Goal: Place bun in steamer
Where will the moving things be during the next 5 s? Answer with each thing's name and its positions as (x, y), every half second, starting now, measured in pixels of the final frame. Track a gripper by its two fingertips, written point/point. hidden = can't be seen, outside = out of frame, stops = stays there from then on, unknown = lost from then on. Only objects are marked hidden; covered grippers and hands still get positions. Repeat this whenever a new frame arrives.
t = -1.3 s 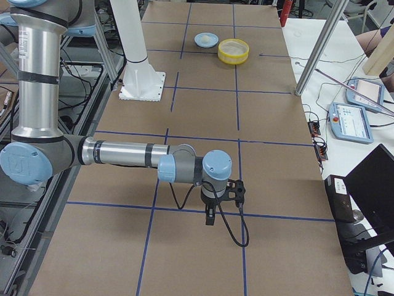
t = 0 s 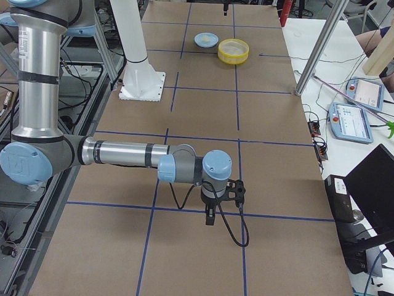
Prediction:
white bun: (206, 39) (206, 39) (206, 39) (206, 39) (206, 39) (214, 39) (224, 39) (233, 39) (232, 43) (231, 47) (230, 50)
right gripper: (225, 16)/(225, 12) (216, 30)/(216, 26) (208, 40)/(208, 36) (207, 41)/(207, 37) (206, 42)/(206, 39) (215, 42)/(215, 39) (225, 42)/(225, 38) (235, 41)/(235, 38) (236, 43)/(236, 40) (238, 45)/(237, 42) (239, 47)/(238, 43)

